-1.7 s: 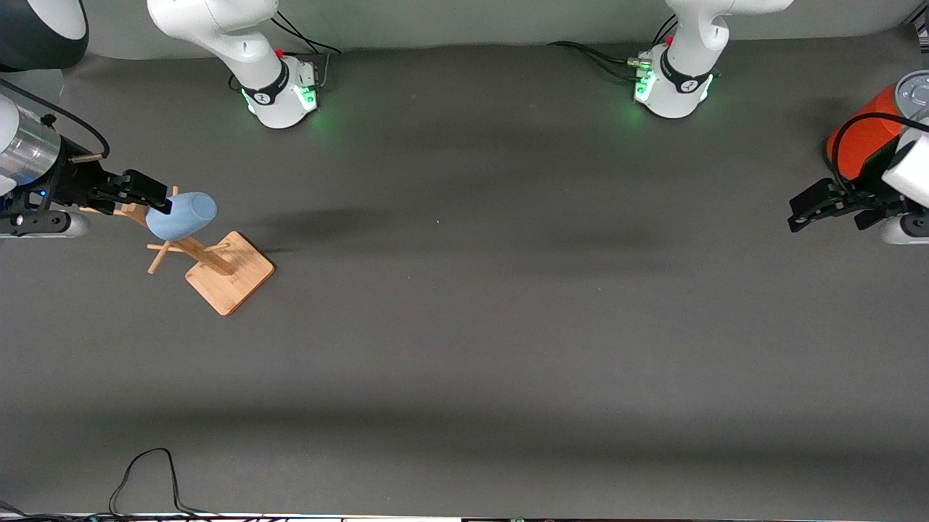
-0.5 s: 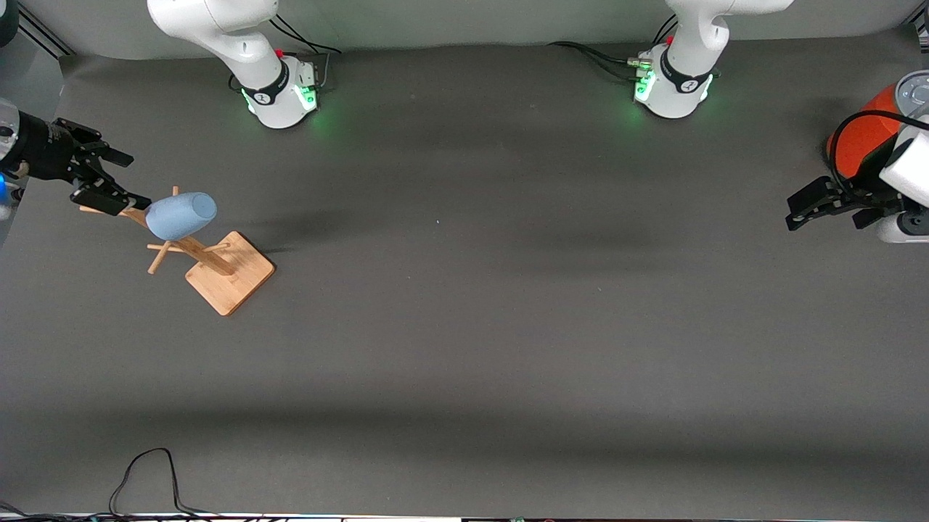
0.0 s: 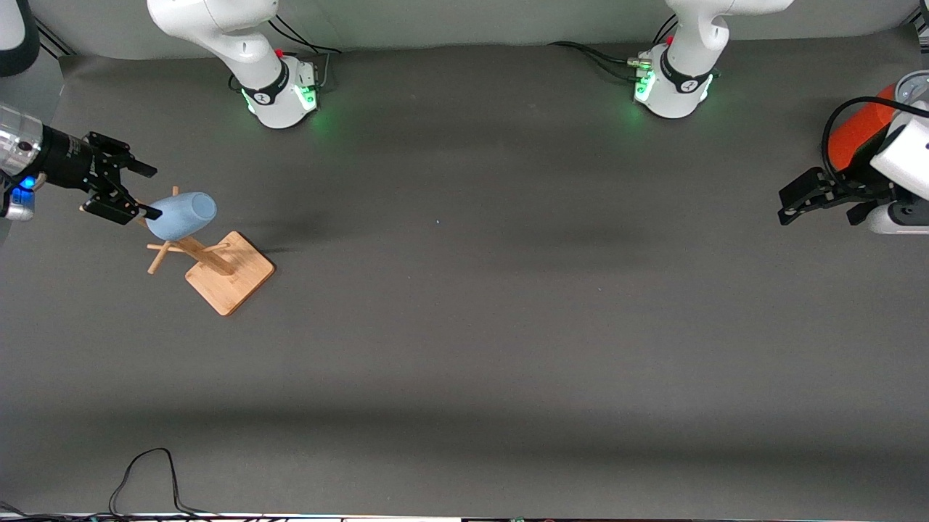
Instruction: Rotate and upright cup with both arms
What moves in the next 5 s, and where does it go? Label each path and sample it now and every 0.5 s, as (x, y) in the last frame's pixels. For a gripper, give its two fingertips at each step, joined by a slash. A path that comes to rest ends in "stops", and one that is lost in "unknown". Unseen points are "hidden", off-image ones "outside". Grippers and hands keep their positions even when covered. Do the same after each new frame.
light blue cup: (181, 216) (181, 216) (181, 216) (183, 215) (209, 203) (266, 190) (391, 200) (449, 214) (470, 215) (474, 222) (479, 229)
robot's left gripper: (785, 220)/(849, 220) (773, 223)/(837, 223) (771, 225)/(834, 226) (771, 228)/(834, 228) (769, 229)/(832, 230) (773, 228)/(836, 228) (785, 227)/(850, 227) stops
robot's right gripper: (155, 175)/(160, 214) (176, 189)/(179, 229) (187, 200)/(191, 239) (191, 204)/(194, 237) (196, 190)/(196, 224) (263, 171)/(269, 206) (401, 185)/(411, 217) (446, 202)/(455, 231) (469, 199)/(476, 226) (474, 207)/(480, 237) (466, 210)/(474, 244)

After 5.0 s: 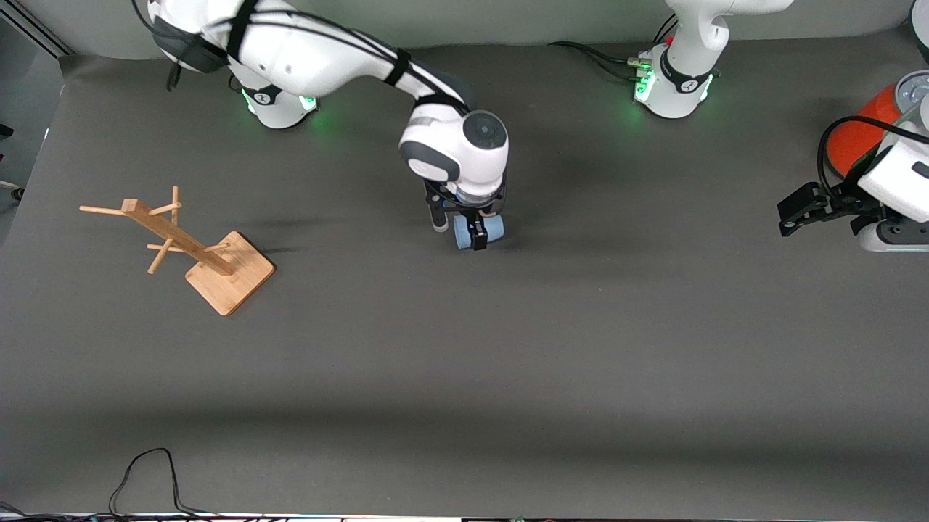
light blue cup: (479, 229) (480, 236) (481, 242) (482, 245) stops
robot's left gripper: (785, 230)/(852, 229) (776, 233)/(841, 232) (702, 246)/(764, 242) (561, 271)/(613, 261) (493, 297)/(534, 284) (460, 283)/(497, 271) (466, 276)/(500, 271) (485, 274)/(506, 275) (493, 274)/(501, 274) (459, 269)/(495, 264) (464, 260)/(496, 260)
robot's right gripper: (466, 210)/(474, 244) (435, 207)/(456, 242) (352, 219)/(385, 250) (240, 227)/(282, 248) (116, 222)/(166, 224) (91, 201)/(144, 201) (102, 212)/(158, 211) (107, 224)/(162, 224) (142, 233)/(197, 228) stops

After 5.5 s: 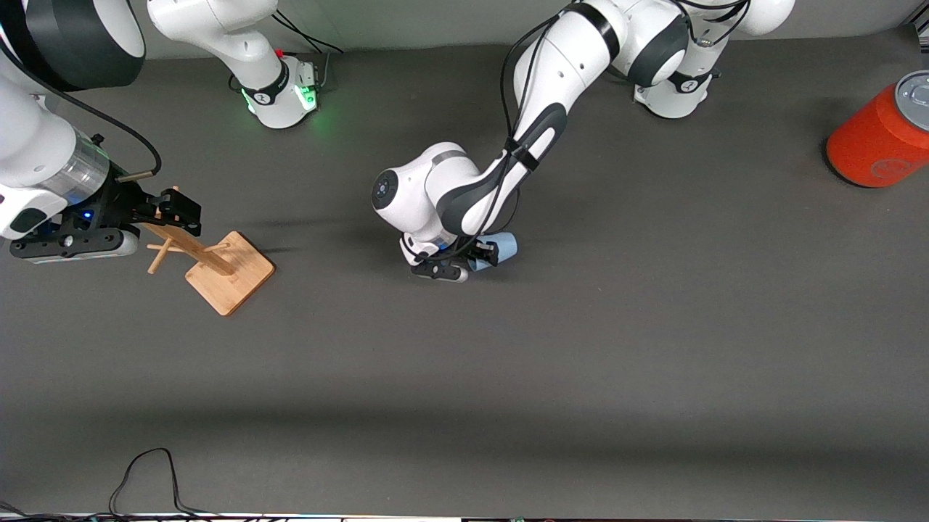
light blue cup: (491, 251) (499, 258) (540, 293) (557, 280) (533, 281) (516, 284) stops
robot's left gripper: (481, 260)/(495, 262) (498, 265)/(502, 265) (556, 290)/(560, 290) (584, 282)/(588, 282) (542, 282)/(546, 282) (526, 290)/(529, 290) (521, 297)/(548, 292) (541, 282)/(587, 271) (677, 288)/(736, 283) (806, 266)/(867, 261) (812, 246)/(871, 240)
robot's right gripper: (141, 236)/(197, 231) (141, 237)/(197, 232) (139, 237)/(192, 233) (138, 238)/(190, 234) (143, 240)/(197, 235) (144, 241)/(200, 236) (138, 242)/(191, 238) (127, 243)/(180, 241) stops

